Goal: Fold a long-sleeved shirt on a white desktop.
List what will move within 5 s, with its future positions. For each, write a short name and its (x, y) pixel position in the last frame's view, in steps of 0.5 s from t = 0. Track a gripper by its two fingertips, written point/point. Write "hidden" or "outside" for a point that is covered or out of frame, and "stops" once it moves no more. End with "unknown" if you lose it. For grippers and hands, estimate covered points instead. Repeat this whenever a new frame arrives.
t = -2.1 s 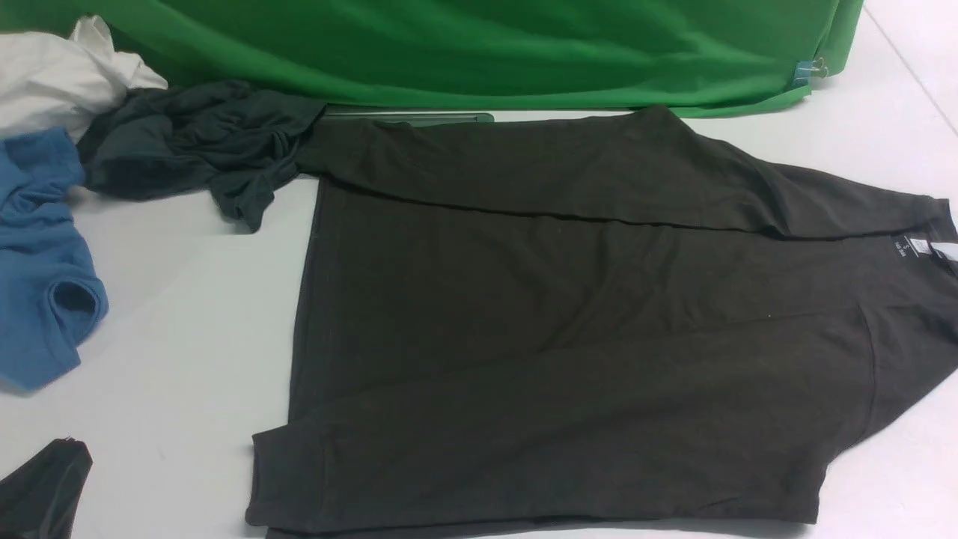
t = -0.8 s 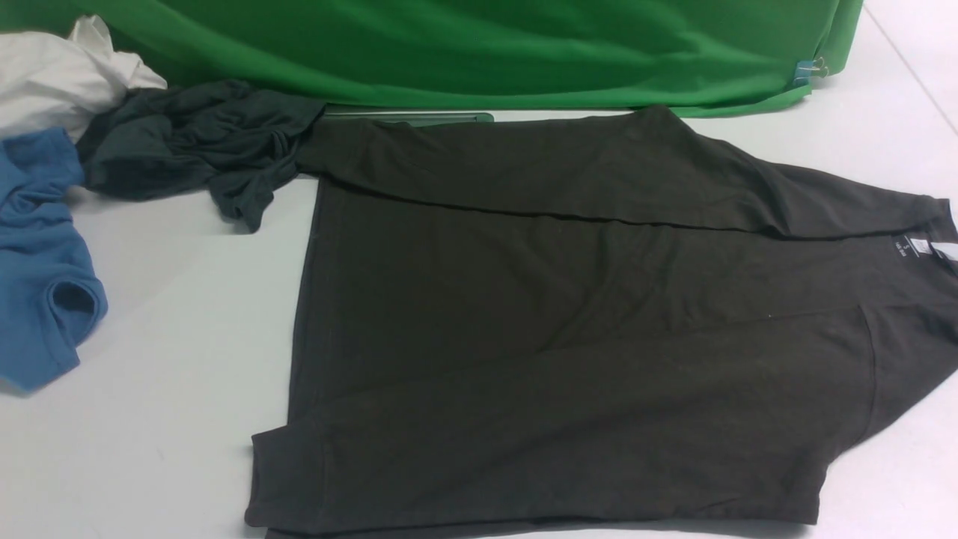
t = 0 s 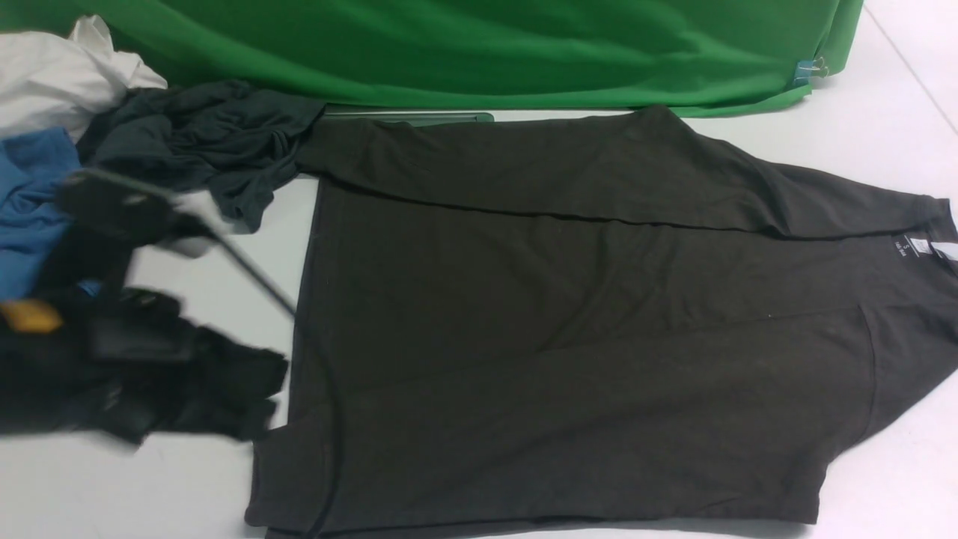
robot's left gripper: (271, 371)/(273, 372) (348, 365)/(349, 366) (347, 355)/(349, 356) (312, 428)/(315, 430) (257, 421)/(289, 441) (264, 433)/(288, 449) (265, 446)/(268, 448) (244, 391)/(247, 393) (232, 367)/(236, 369) stops
robot's right gripper: outside outside outside (914, 469)/(935, 430) (913, 472)/(932, 428) (907, 455)/(927, 412) (905, 447)/(925, 404) (752, 452)/(770, 418) (691, 307)/(711, 250) (657, 359)/(662, 307) (654, 340)/(654, 337)

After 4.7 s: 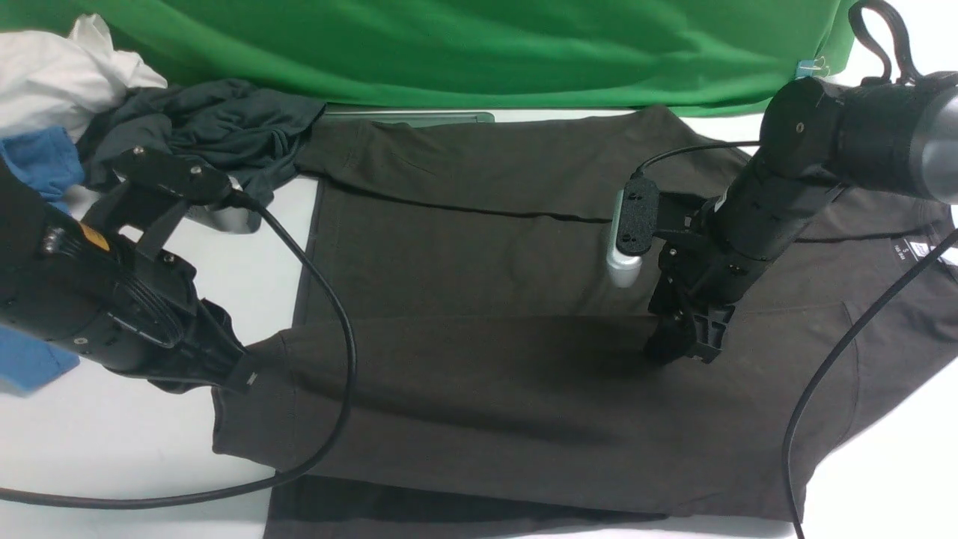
robot's left gripper: (233, 364)/(237, 367) (233, 363)/(237, 365) (234, 360)/(238, 362) (235, 360)/(239, 362) (235, 360)/(239, 362) (236, 352)/(240, 354) (274, 285)/(278, 286) (262, 298)/(265, 299) (262, 296)/(265, 298) (264, 288)/(268, 290) (272, 262)/(276, 263)
robot's right gripper: (653, 358)/(657, 319) (658, 339)/(658, 338) (662, 323)/(662, 321) (647, 336)/(659, 294) (646, 347)/(650, 332) (665, 334)/(666, 333) (685, 272)/(686, 271) (698, 283)/(714, 256) (717, 322)/(733, 291) (711, 333)/(717, 320) (737, 273)/(738, 271)

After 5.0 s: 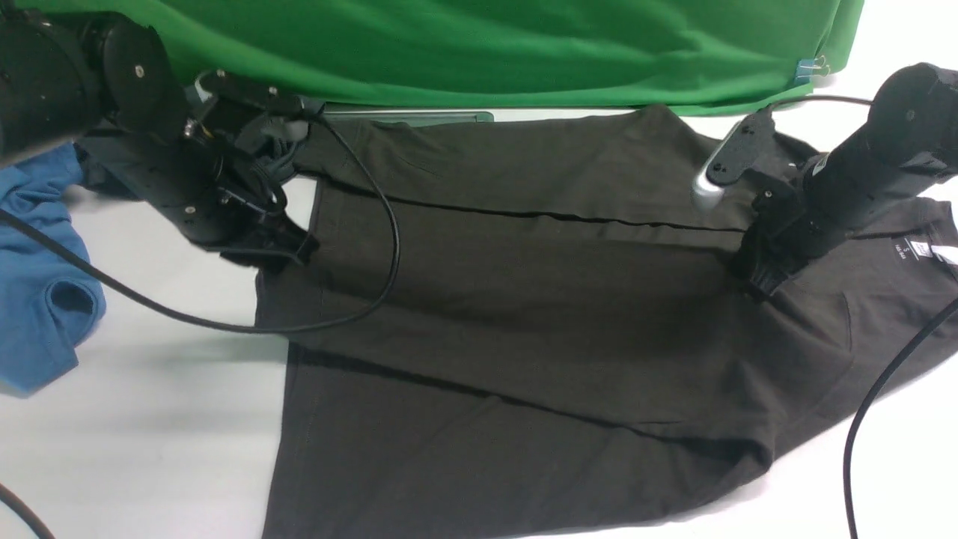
robot's left gripper: (272, 262)/(276, 263) (291, 235)/(296, 237) (281, 223)/(319, 243) (326, 182)/(327, 184) (289, 210)/(291, 211) (286, 214)/(288, 216) (346, 175)/(347, 176) (354, 181)/(354, 212) (351, 164)/(349, 191) (354, 167)/(353, 177) (346, 144)/(346, 147)
robot's right gripper: (737, 273)/(738, 271) (729, 245)/(743, 231) (713, 341)/(755, 309) (700, 405)/(740, 367) (738, 420)/(743, 416) (765, 473)/(805, 456) (840, 335)/(870, 314) outside outside outside (887, 244)/(911, 227)

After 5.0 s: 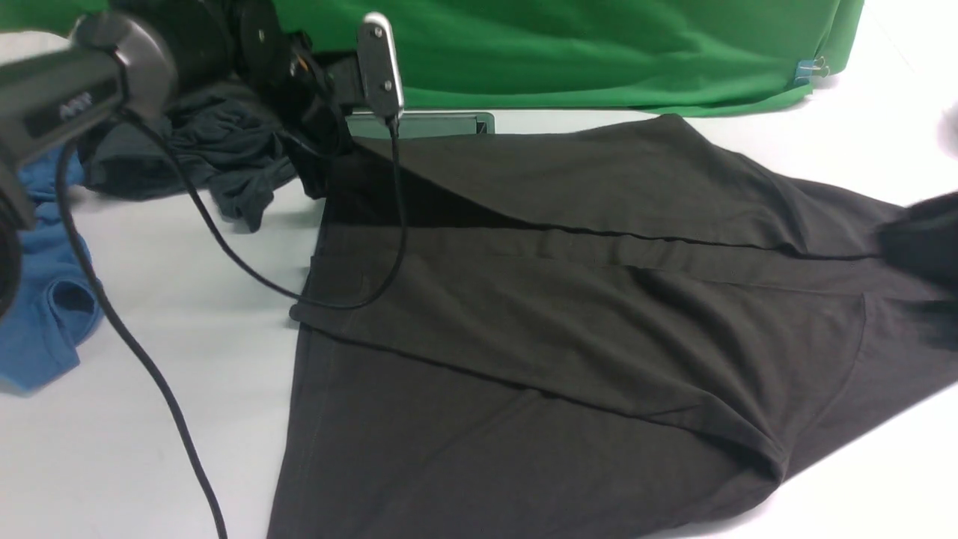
robot's left gripper: (346, 144)/(346, 147) (343, 119)/(343, 122) (342, 108)/(343, 112) (338, 116)/(339, 119) (316, 156)/(317, 159) (326, 291)/(326, 295) (350, 342)/(351, 361) (345, 419)/(351, 482) (325, 515)/outside (306, 527)/outside (310, 511)/(309, 518)
robot's right gripper: (887, 244)/(911, 227) (668, 258)/(704, 204) (579, 265)/(610, 214) (589, 246)/(601, 224) (624, 220)/(625, 219) (652, 278)/(653, 277) (666, 300)/(674, 267) (749, 261)/(778, 228) (858, 350)/(892, 316) (873, 347)/(909, 312) (870, 342)/(910, 314)

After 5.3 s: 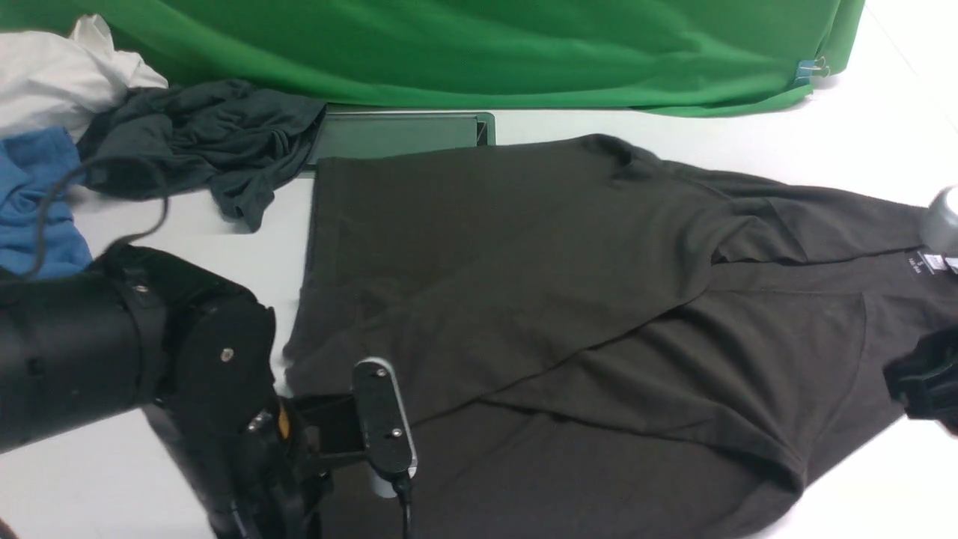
dark long-sleeved shirt: (582, 347) (575, 361) (575, 361) (576, 359) (588, 358) (595, 337) (581, 290) (580, 256) (583, 228) (578, 220) (578, 219)
robot's left gripper: outside (295, 537)/outside (294, 526)/(296, 533) (291, 523)/(293, 530) (277, 533)/outside (264, 427)/(268, 433) (262, 251)/(267, 254) (278, 179)/(283, 182) (288, 156)/(292, 159) (264, 120)/(287, 133) (332, 168)/(333, 169)
robot's right gripper: (900, 376)/outside (872, 417)/(956, 429) (859, 492)/(869, 428) (841, 476)/(828, 403) (845, 457)/(843, 451) (873, 421)/(873, 416) (785, 248)/(787, 244) (753, 199)/(756, 196) (721, 179)/(724, 176) (716, 167)/(749, 150) (622, 199)/(623, 198)

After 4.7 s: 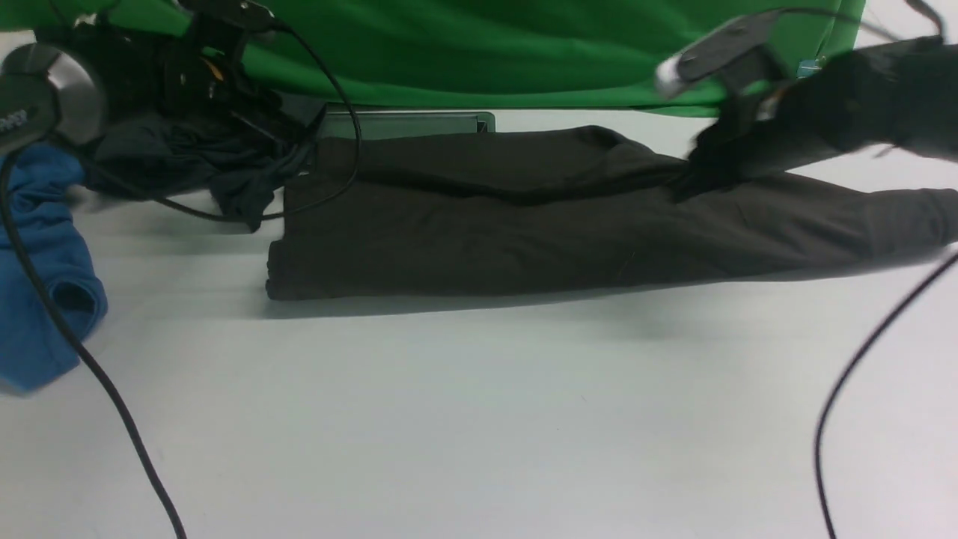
dark long-sleeved shirt: (578, 219) (578, 219) (578, 219) (578, 219) (577, 219) (579, 219) (721, 235) (706, 218) (679, 219) (661, 227) (643, 235)
robot's left gripper: (247, 113)/(278, 126) (370, 193)/(372, 194) (393, 223)/(394, 224) (425, 185)/(426, 186) (424, 194)/(426, 195) (420, 210)/(422, 211) (315, 133)/(317, 134) (298, 115)/(300, 116) (298, 114)/(300, 115) (305, 112)/(307, 113) (450, 135)/(451, 136)
robot's right gripper: (684, 172)/(689, 169) (604, 179)/(605, 178) (705, 95)/(711, 93) (934, 181)/outside (893, 233)/outside (900, 243)/(913, 244) outside outside (627, 41)/(634, 42) (535, 51)/(583, 62) (765, 88)/(770, 87)

